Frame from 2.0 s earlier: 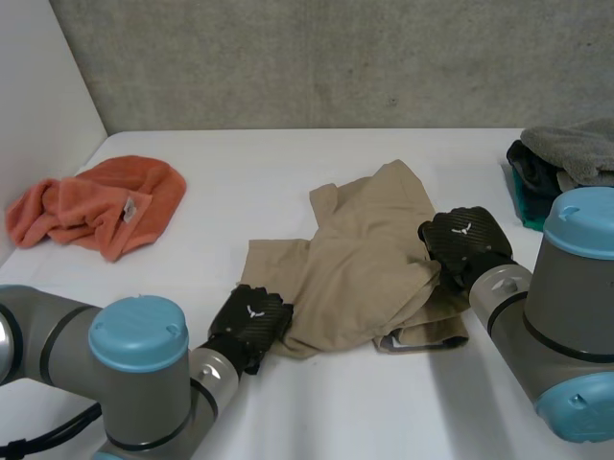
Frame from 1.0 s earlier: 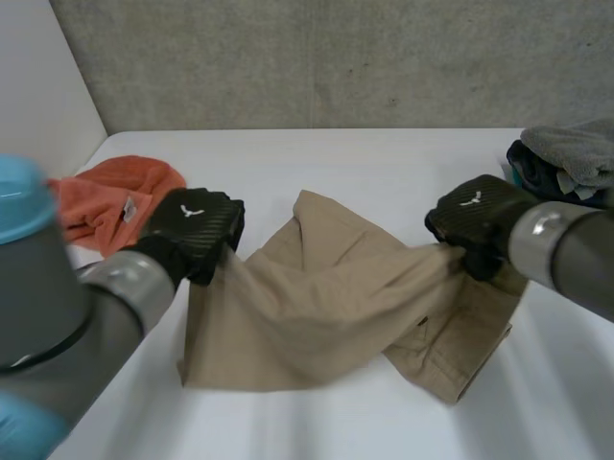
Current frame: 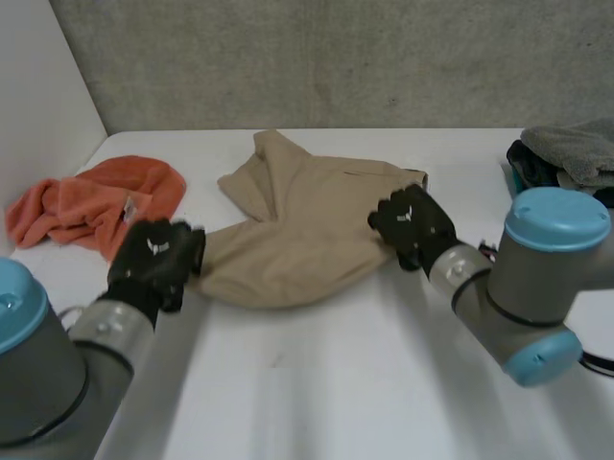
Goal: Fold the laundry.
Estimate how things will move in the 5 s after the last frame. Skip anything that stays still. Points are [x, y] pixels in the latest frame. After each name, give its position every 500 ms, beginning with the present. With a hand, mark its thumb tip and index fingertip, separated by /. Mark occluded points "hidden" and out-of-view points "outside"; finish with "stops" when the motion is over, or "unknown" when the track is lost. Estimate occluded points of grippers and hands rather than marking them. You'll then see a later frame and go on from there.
khaki shorts: [305, 222] [299, 289] [293, 311] [293, 311] [293, 307] [296, 302] [296, 301] [300, 294] [329, 278] [333, 269] [331, 267]
left robot hand: [184, 292]/[199, 268] [192, 308]/[224, 269] [215, 252]/[250, 210] [208, 247]/[223, 223] [194, 270]/[213, 235] [193, 411]/[241, 338] [199, 438]/[242, 376] [203, 396]/[233, 362] [240, 248]/[262, 217] [237, 199]/[260, 143] [227, 201]/[254, 125]
right robot hand: [398, 257]/[376, 228] [421, 328]/[394, 299] [424, 346]/[397, 317] [424, 344]/[397, 315] [420, 336]/[397, 307] [408, 305]/[397, 284] [420, 299]/[409, 278] [439, 312]/[422, 286] [435, 257]/[417, 229] [456, 255]/[436, 196] [467, 271]/[446, 198]

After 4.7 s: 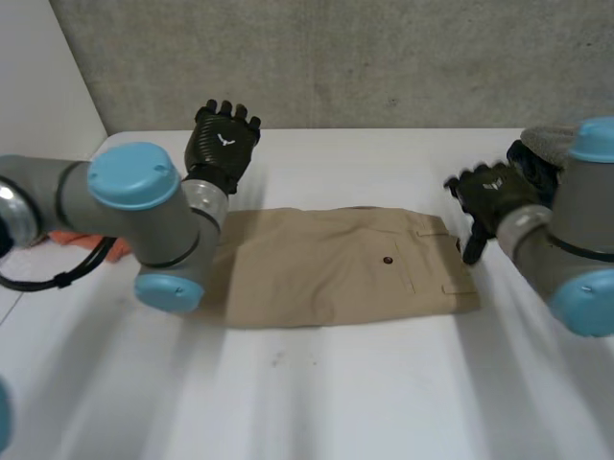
khaki shorts: [331, 266] [331, 267] [331, 268] [334, 273] [338, 280] [308, 293] [302, 295] [302, 295] [300, 294] [297, 289] [314, 240]
left robot hand: [230, 192]/[255, 120] [225, 209]/[253, 129] [219, 226]/[251, 139] [214, 227]/[250, 133] [210, 218]/[248, 116] [177, 175]/[208, 59] [205, 229]/[230, 125] [248, 307]/[269, 221] [292, 269]/[354, 181] [326, 239]/[422, 148] [318, 222]/[412, 128]
right robot hand: [469, 262]/[448, 185] [466, 279]/[444, 208] [463, 297]/[440, 231] [447, 275]/[425, 226] [422, 228]/[402, 202] [303, 270]/[246, 182] [320, 286]/[269, 199] [370, 297]/[337, 224] [349, 318]/[309, 244] [329, 325]/[287, 256] [342, 248]/[318, 205]

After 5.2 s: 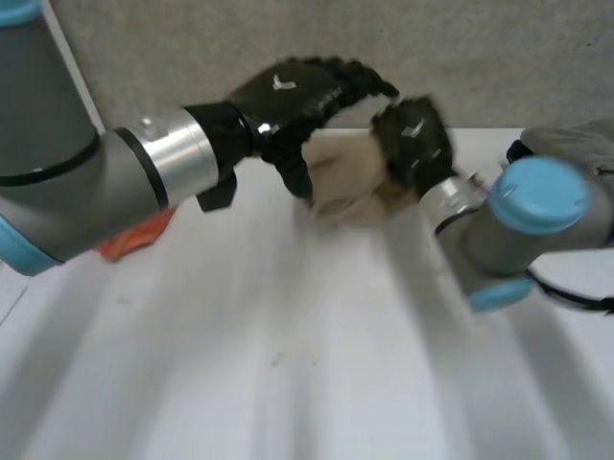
khaki shorts: [360, 179] [580, 79] [578, 151] stops
orange towel: [101, 206] [101, 206] [101, 206] [101, 206] [101, 206] [146, 224] [259, 270] [349, 306] [343, 303] [365, 285] [375, 292]
left robot hand: [304, 196]/[396, 94] [295, 170]/[381, 57] [298, 201]/[384, 98] [273, 150]/[329, 49] [169, 136]/[177, 69] [129, 224]/[149, 185] [235, 257]/[257, 218] [298, 284]/[325, 237] [189, 287]/[235, 198] [243, 273]/[272, 198] [299, 262]/[310, 224]
right robot hand: [393, 177]/[376, 134] [542, 96]/[513, 62] outside outside [536, 164]/[522, 96] [439, 311]/[392, 231] [455, 306]/[414, 223] [451, 302]/[419, 216] [372, 299]/[354, 214] [388, 263]/[378, 222] [409, 256]/[395, 212]

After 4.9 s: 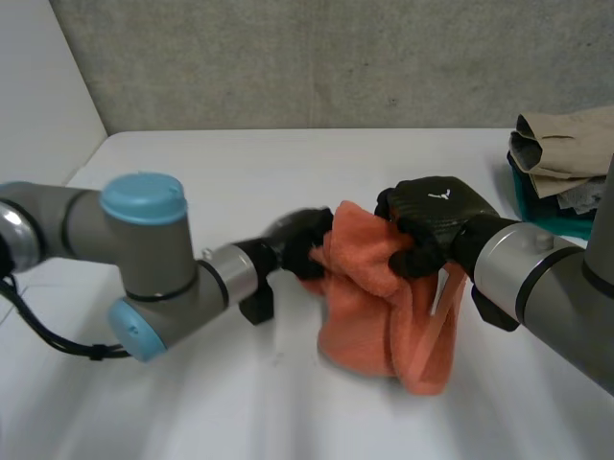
orange towel: [384, 297] [340, 272] [327, 88] [315, 209] [313, 252] [315, 252] [315, 222] [329, 141] [361, 49] [333, 197] [315, 321]
left robot hand: [319, 272]/[329, 230] [217, 219]/[236, 199] [184, 74]/[196, 46] [220, 244]/[262, 181] [197, 279]/[240, 221] [175, 263]/[203, 228] [108, 175]/[121, 161] [0, 53]/[11, 40] outside outside [101, 314]/[126, 289]
right robot hand: [393, 264]/[380, 217] [473, 228]/[453, 194] [502, 58]/[490, 38] [465, 208]/[451, 176] [461, 262]/[447, 228] [469, 263]/[454, 228] [472, 257]/[457, 221] outside outside outside [551, 310]/[526, 277]

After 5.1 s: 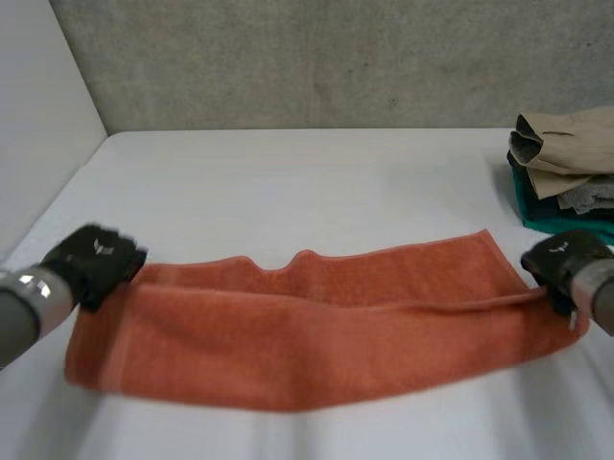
orange towel: [317, 329] [302, 302] [302, 297] [303, 297] [327, 298] [401, 302] [343, 303] [333, 304] [311, 292] [304, 295] [302, 298]
left robot hand: [110, 294]/[134, 271] [120, 268]/[138, 243] [115, 269]/[138, 225] [113, 260]/[145, 200] [128, 264]/[161, 196] [123, 252]/[157, 178] [129, 254]/[173, 163] [259, 282]/[299, 201] [192, 263]/[229, 175] [257, 257]/[298, 165] [301, 259]/[356, 168]
right robot hand: [552, 299]/[529, 267] [498, 227]/[484, 199] [500, 249]/[478, 188] [520, 282]/[491, 223] [534, 285]/[519, 262] outside [324, 301]/[269, 227] [419, 330]/[397, 285] [303, 317]/[280, 279] [354, 294]/[335, 221] [382, 304]/[363, 213]

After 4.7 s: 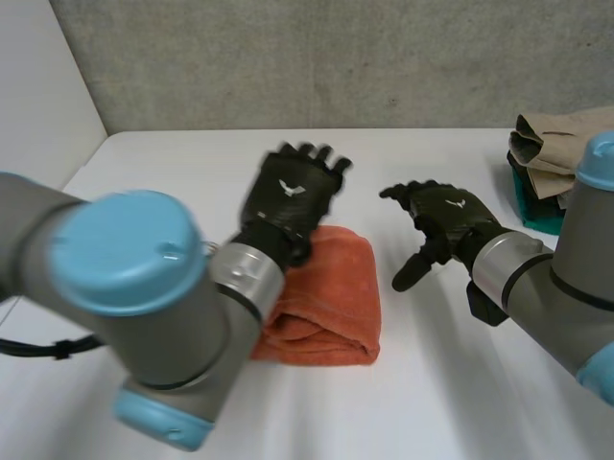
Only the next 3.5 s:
khaki shorts: [576, 149] [576, 149] [576, 149] [576, 149] [576, 149] [576, 149] [576, 149] [576, 168]
orange towel: [303, 298] [300, 299] [298, 299] [295, 297] [292, 283] [363, 204] [547, 27] [595, 137]
left robot hand: [301, 257]/[345, 164] [300, 261]/[363, 171] [299, 265]/[380, 178] [298, 268]/[393, 184] [295, 267]/[389, 184] [284, 247]/[374, 159] [262, 197]/[343, 96] [287, 240]/[374, 142]
right robot hand: [397, 286]/[382, 195] [373, 316]/[350, 225] [348, 346]/[317, 256] [325, 364]/[290, 280] [312, 337]/[284, 276] [384, 238]/[362, 196] [585, 29]/[566, 0] outside

